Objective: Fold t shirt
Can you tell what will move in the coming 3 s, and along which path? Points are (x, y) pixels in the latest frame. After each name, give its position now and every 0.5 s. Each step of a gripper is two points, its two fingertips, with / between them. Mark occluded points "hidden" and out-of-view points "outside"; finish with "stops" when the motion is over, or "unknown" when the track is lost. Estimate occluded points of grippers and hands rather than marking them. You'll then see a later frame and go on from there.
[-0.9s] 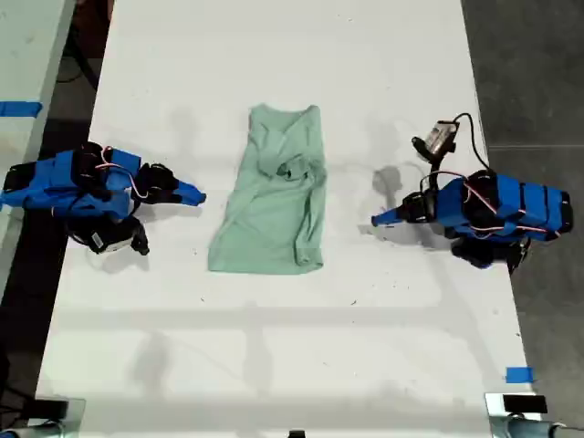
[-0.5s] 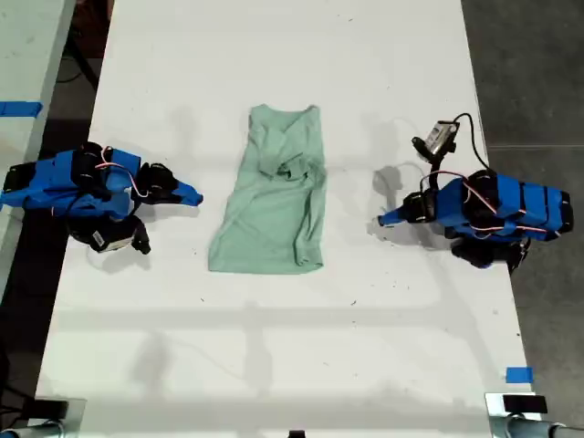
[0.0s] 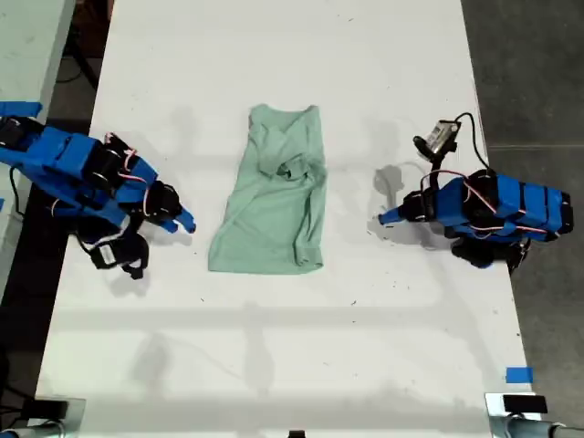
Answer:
robot's left gripper: (185, 230)/(177, 230) (206, 239)/(196, 238) (222, 246)/(213, 245) (231, 249)/(231, 249) (254, 250)/(253, 250) (282, 244)/(275, 242) (282, 236)/(273, 232)

